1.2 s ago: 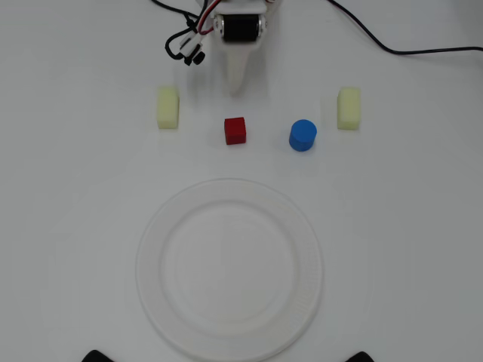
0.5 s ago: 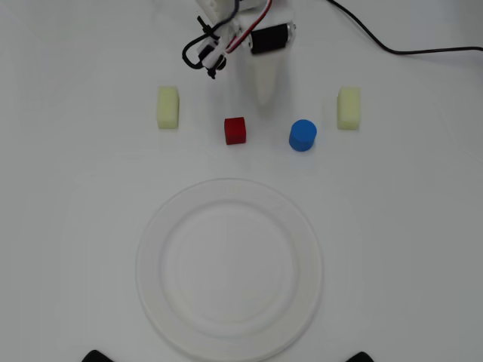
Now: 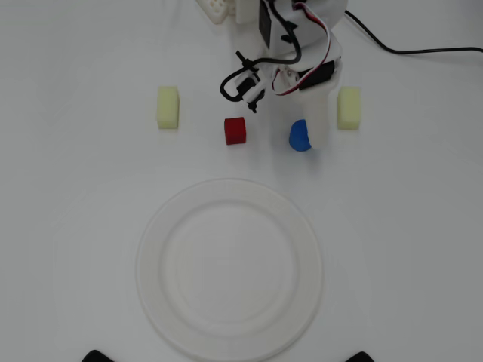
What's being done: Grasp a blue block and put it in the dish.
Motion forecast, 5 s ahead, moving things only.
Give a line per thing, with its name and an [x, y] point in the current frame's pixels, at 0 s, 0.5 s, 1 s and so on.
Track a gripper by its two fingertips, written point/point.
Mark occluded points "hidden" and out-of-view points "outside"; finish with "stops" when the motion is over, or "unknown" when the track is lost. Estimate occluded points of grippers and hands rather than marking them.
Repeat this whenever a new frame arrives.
blue cylinder block: [303, 135] [302, 132] [301, 128] [265, 140] [208, 185] [207, 220] [219, 217] stops
gripper: [291, 95]/[312, 143] [297, 114]/[317, 157] [299, 116]/[303, 125] [277, 126]/[281, 133] [207, 186]/[206, 193] [215, 211]/[214, 220] [226, 197]/[227, 230] [227, 157]/[231, 198] [234, 82]/[242, 109] [229, 89]/[231, 110] [232, 86]/[232, 90]

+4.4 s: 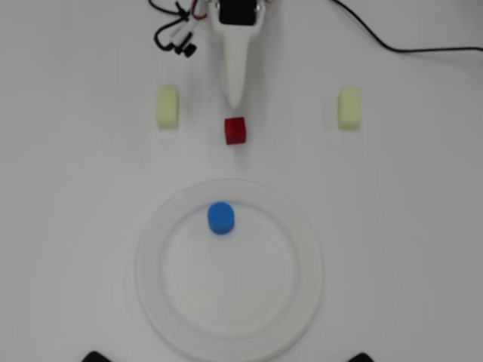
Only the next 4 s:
gripper: [230, 86]/[233, 107] [232, 88]/[231, 103] [233, 80]/[233, 81] stops

